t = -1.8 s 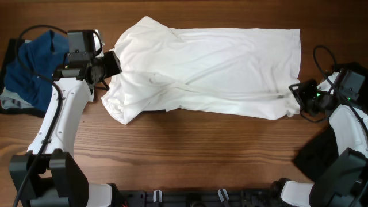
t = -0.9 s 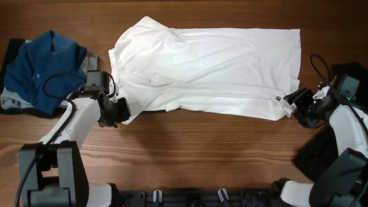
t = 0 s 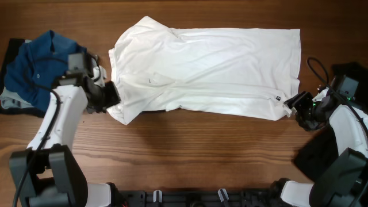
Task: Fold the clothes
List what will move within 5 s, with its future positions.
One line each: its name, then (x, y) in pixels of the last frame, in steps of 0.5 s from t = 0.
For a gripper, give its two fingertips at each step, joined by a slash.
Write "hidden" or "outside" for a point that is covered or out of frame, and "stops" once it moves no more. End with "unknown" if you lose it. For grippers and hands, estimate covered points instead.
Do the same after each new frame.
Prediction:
robot's left gripper: (110, 103)/(119, 99) (119, 113)/(126, 111) (123, 112)/(126, 111) (121, 111)/(121, 111) (106, 96)/(109, 94) (119, 116)/(126, 113) (127, 112)/(127, 112) (110, 81)/(110, 81) (106, 105)/(118, 100) (115, 108)/(117, 108) (106, 94)/(106, 94)

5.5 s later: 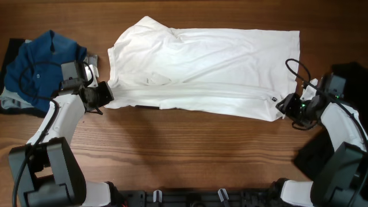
white t-shirt: (203, 70) (203, 71) (203, 71) (203, 71) (203, 71) (202, 71) (202, 70) (202, 70) (206, 78) stops
robot's left gripper: (106, 95)/(106, 94) (105, 96)/(105, 96) (100, 98)/(101, 98) (101, 98)/(101, 98) (101, 99)/(101, 99) (101, 99)/(101, 99) (99, 100)/(102, 98) (101, 99)/(101, 99) (102, 103)/(102, 103) (90, 99)/(104, 92) (139, 78)/(152, 77)
robot's right gripper: (277, 106)/(286, 113) (288, 106)/(289, 107) (294, 93)/(306, 102) (281, 94)/(290, 100) (283, 93)/(287, 96) (292, 82)/(292, 82) (284, 79)/(299, 93) (284, 107)/(284, 107) (302, 130)/(303, 131) (289, 100)/(297, 111) (272, 95)/(281, 105)

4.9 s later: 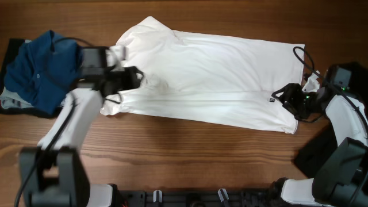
robot's left gripper: (129, 76)/(142, 74) (153, 77)/(164, 78) (151, 75)/(161, 75) (161, 76)/(161, 76) (168, 61)/(168, 61) (167, 70)/(180, 72) (143, 72)/(154, 71) (134, 70)/(145, 69) (139, 70)/(143, 70) (137, 70)/(143, 69) (140, 73)/(143, 72)

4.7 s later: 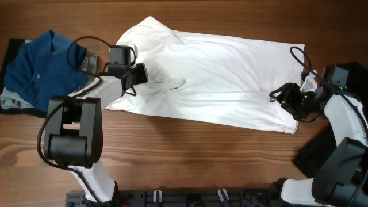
robot's left gripper: (139, 71)/(143, 70) (141, 71)/(142, 71) (139, 58)/(139, 58) (138, 47)/(138, 47) (131, 60)/(141, 58) (142, 59)/(142, 59) (140, 49)/(140, 49) (128, 76)/(139, 73) (100, 104)/(111, 97) (109, 104)/(109, 104) (106, 105)/(106, 105)
robot's right gripper: (271, 95)/(281, 105) (271, 95)/(281, 105) (271, 95)/(281, 105) (271, 95)/(281, 105) (271, 95)/(281, 105) (271, 95)/(281, 105) (271, 95)/(281, 105) (271, 101)/(284, 114) (274, 116)/(288, 131) (275, 116)/(290, 133) (273, 120)/(283, 133)

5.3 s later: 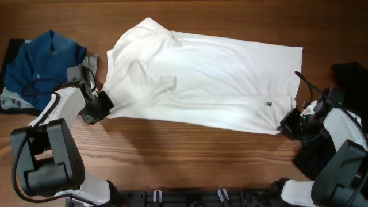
white t-shirt: (203, 81) (203, 91) (202, 97) (202, 97) (202, 97) (202, 97) (204, 97) (206, 98) stops
robot's left gripper: (106, 113)/(106, 113) (108, 138)/(110, 137) (99, 93)/(108, 87) (125, 29)/(139, 28) (135, 35)/(149, 35) (146, 38)/(147, 38) (142, 16)/(142, 16) (131, 73)/(135, 72) (127, 42)/(139, 41) (135, 62)/(142, 62) (141, 63)/(141, 63)
robot's right gripper: (279, 131)/(279, 131) (292, 127)/(301, 140) (300, 80)/(311, 94) (298, 72)/(308, 85) (298, 76)/(308, 90) (297, 77)/(307, 91) (312, 58)/(323, 71) (304, 57)/(314, 69) stops

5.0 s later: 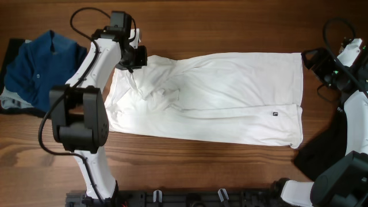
robot's left gripper: (141, 63)/(141, 63) (154, 25)/(154, 25) (142, 65)/(145, 64) (130, 75)/(138, 72) (140, 73)/(143, 71) (143, 75)/(143, 75) (142, 30)/(142, 30) (136, 13)/(136, 13) (118, 30)/(133, 25) (104, 81)/(115, 75) (108, 93)/(108, 93)
robot's right gripper: (304, 54)/(316, 68) (305, 54)/(316, 67) (304, 55)/(316, 69) (303, 57)/(314, 70) (303, 56)/(314, 71) (303, 56)/(314, 71) (304, 56)/(314, 70) (305, 54)/(316, 68) (299, 62)/(310, 76) (296, 66)/(307, 80) (296, 65)/(307, 79)

